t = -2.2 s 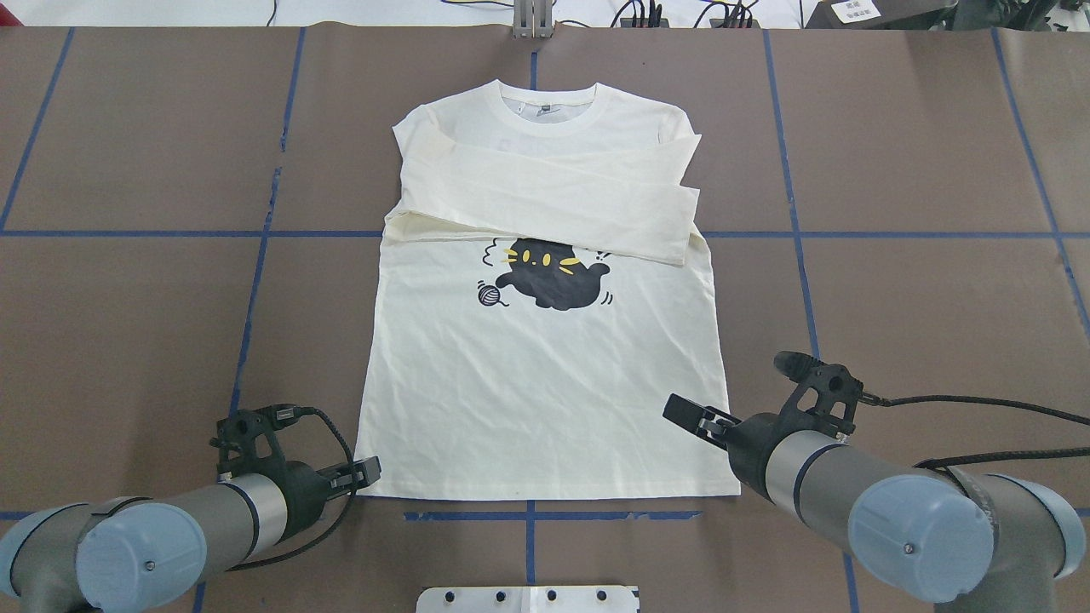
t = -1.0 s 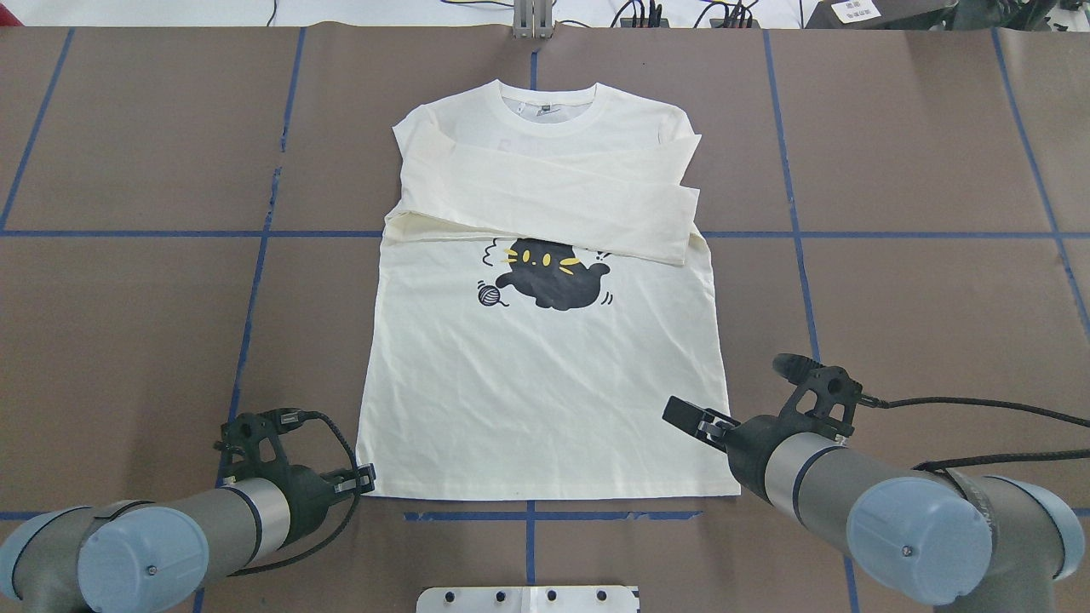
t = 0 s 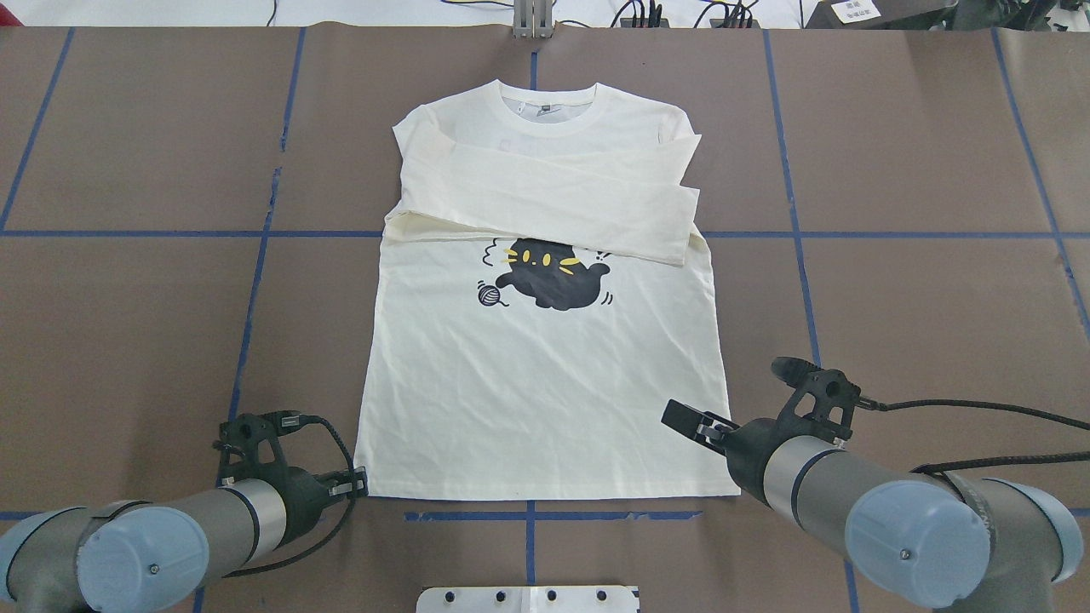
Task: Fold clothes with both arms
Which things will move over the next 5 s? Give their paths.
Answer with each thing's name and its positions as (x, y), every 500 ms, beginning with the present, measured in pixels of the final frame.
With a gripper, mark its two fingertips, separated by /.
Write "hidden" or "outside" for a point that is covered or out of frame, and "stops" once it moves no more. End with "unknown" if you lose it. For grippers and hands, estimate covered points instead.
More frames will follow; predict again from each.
robot's right gripper: (669, 409)/(728, 434) (668, 410)/(727, 435) (669, 409)/(728, 434) (669, 409)/(728, 434) (684, 415)/(741, 442) (731, 446)/(785, 474) (726, 467)/(769, 489) (709, 469)/(750, 490) (705, 469)/(742, 488) (721, 474)/(724, 476) (743, 479)/(745, 480)

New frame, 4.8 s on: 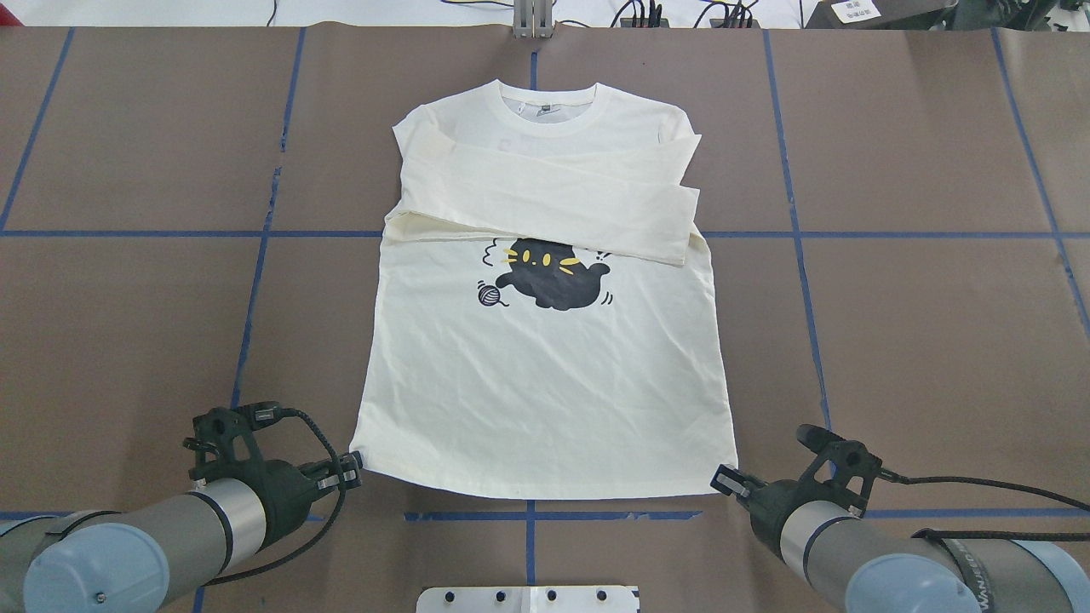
white long-sleeved cat-print shirt: (547, 301) (560, 341) (561, 325) (561, 302) (558, 280) stops
robot's left gripper: (357, 457)/(359, 457) (332, 476)/(334, 475) (296, 488)/(298, 488) (356, 320)/(358, 320) (356, 194)/(358, 194) (381, 168)/(383, 168) (396, 171)/(398, 171) (391, 177)/(395, 178) (358, 188)/(406, 196) (336, 283)/(391, 295) (367, 341)/(396, 346)
robot's right gripper: (728, 473)/(729, 474) (765, 501)/(767, 502) (806, 474)/(808, 475) (785, 343)/(788, 344) (745, 217)/(747, 218) (730, 177)/(732, 178) (716, 177)/(717, 178) (718, 183)/(722, 186) (699, 165)/(741, 179) (687, 156)/(747, 174) (686, 155)/(747, 174)

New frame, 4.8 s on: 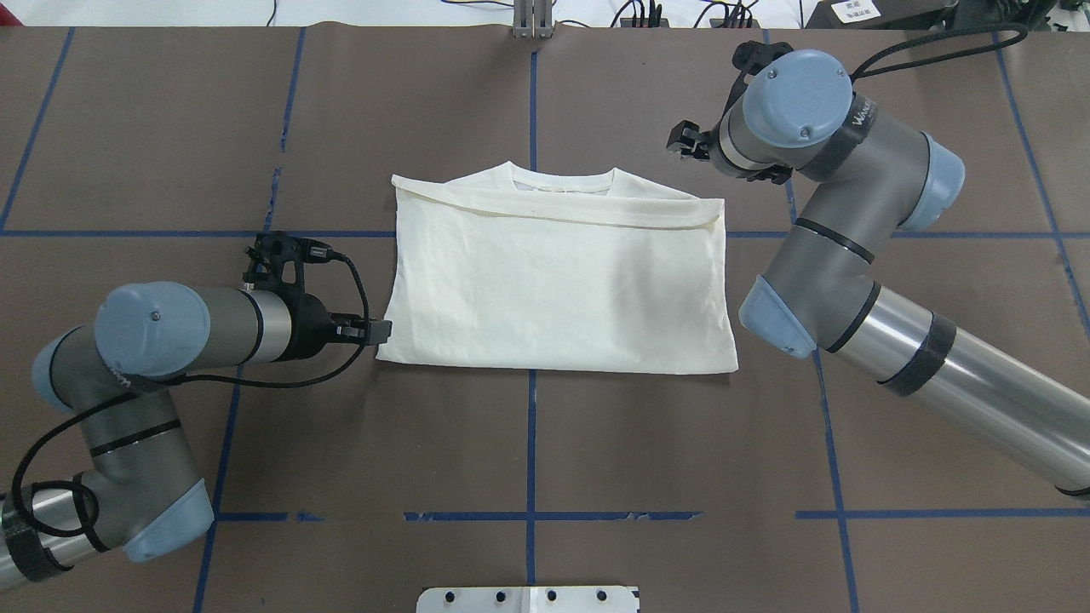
white long-sleeved cat-print shirt: (557, 276) (557, 276) (557, 276) (557, 276) (557, 276) (557, 276) (557, 276) (557, 274) (523, 261) (463, 230) (437, 208)
robot's left gripper: (347, 320)/(392, 328) (375, 356)/(402, 361) (381, 362)/(402, 366) (391, 355)/(391, 355) (375, 338)/(386, 340) (364, 338)/(400, 345) (373, 341)/(404, 346) (395, 337)/(396, 338) (353, 278)/(354, 278) (306, 142)/(307, 142) (321, 85)/(324, 86)

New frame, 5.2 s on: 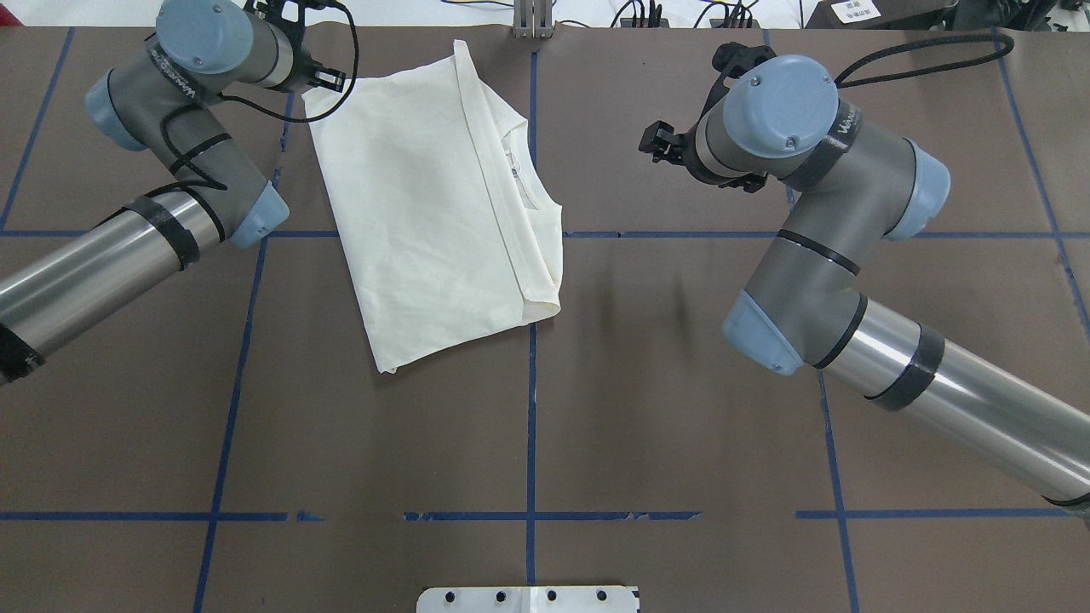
white long-sleeved cat-print shirt: (433, 203) (433, 203) (433, 203) (433, 203) (433, 203) (437, 206) (459, 221) (500, 254) (513, 264) stops
robot's left gripper: (313, 75)/(331, 81) (265, 72)/(319, 91) (261, 75)/(315, 93) (260, 77)/(314, 95) (259, 78)/(313, 96) (260, 80)/(314, 97) (266, 81)/(320, 99) (270, 82)/(324, 101) (271, 89)/(324, 108) (268, 101)/(320, 122) (257, 117)/(305, 148)
robot's right gripper: (656, 156)/(717, 179) (579, 162)/(631, 186) (542, 193)/(584, 211) (539, 212)/(571, 225) (541, 217)/(566, 227) (548, 220)/(551, 221) (578, 251)/(580, 252) (618, 301)/(621, 301) (613, 310)/(649, 316) (585, 314)/(652, 308) (581, 313)/(642, 285)

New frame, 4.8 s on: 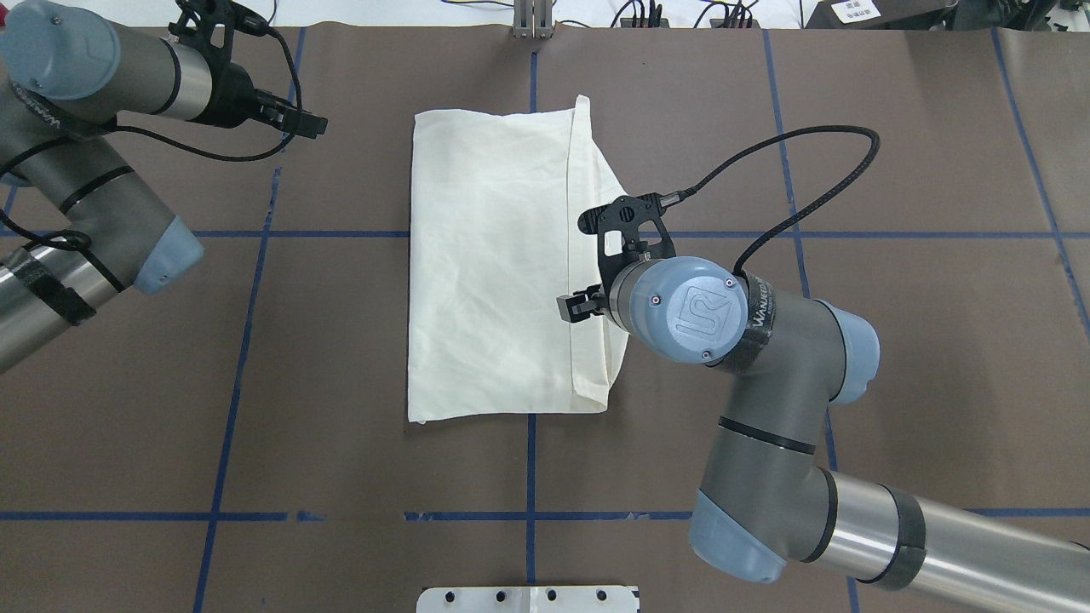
robot's left gripper: (271, 104)/(321, 129) (245, 126)/(292, 159) (244, 126)/(291, 160) (244, 126)/(292, 159) (245, 126)/(292, 159) (245, 126)/(292, 159) (247, 127)/(294, 160) (248, 128)/(295, 161) (250, 129)/(296, 162) (251, 130)/(298, 161) (262, 152)/(314, 167)
robot's right gripper: (581, 301)/(646, 284) (577, 351)/(632, 311) (569, 399)/(609, 357) (573, 399)/(597, 371) (577, 389)/(586, 378) (578, 378)/(581, 375) (599, 366)/(600, 365) (638, 375)/(639, 374) (647, 391)/(648, 390) (634, 388)/(642, 382) (584, 359)/(645, 350)

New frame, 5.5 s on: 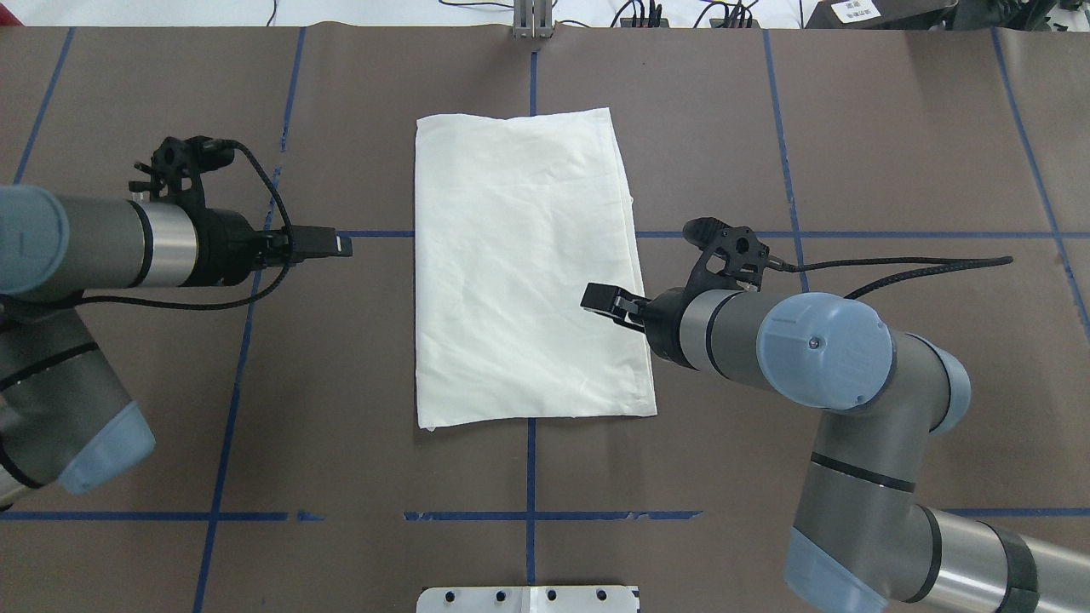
robot's left gripper: (301, 260)/(353, 250) (377, 376)/(420, 349) (415, 430)/(452, 405) (423, 432)/(457, 409) (423, 429)/(457, 406) (422, 426)/(455, 404) (428, 421)/(456, 402) (428, 418)/(454, 400) (433, 415)/(451, 402) (443, 410)/(445, 409) (450, 407)/(452, 406)
robot's right gripper: (591, 302)/(651, 328) (620, 277)/(674, 314) (624, 275)/(678, 313) (625, 275)/(678, 312) (624, 274)/(677, 312) (623, 275)/(677, 312) (623, 275)/(676, 312) (622, 274)/(676, 312) (624, 275)/(677, 312) (616, 286)/(664, 328) (589, 349)/(629, 390)

